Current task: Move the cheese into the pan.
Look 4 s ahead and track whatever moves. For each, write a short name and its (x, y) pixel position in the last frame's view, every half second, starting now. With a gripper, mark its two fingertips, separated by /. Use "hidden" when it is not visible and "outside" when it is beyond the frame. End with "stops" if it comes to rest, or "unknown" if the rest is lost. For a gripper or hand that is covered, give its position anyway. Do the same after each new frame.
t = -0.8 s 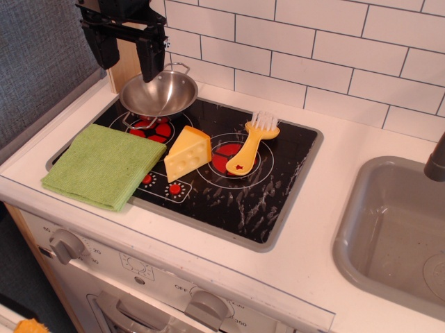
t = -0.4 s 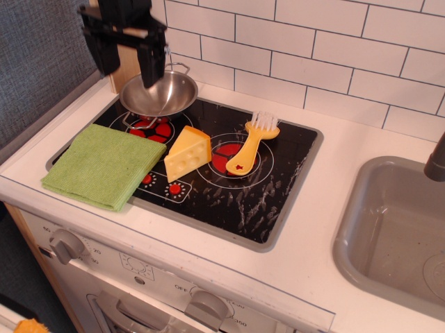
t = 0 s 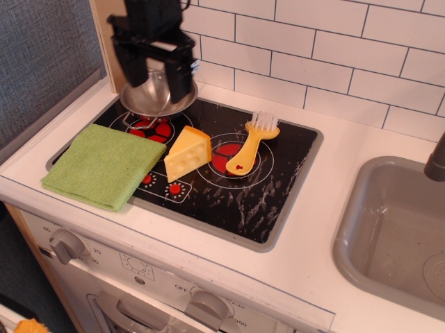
yellow cheese wedge: (188, 153) (188, 153) (187, 152) (183, 143) (175, 102) (168, 75) (166, 83) (164, 91) (163, 96)
black robot gripper: (138, 85)/(179, 101) (159, 125)/(198, 142) (171, 149)/(209, 166) (173, 146)/(211, 162) (163, 104)/(202, 119) (154, 71)/(193, 85) (153, 69)/(193, 82) stops

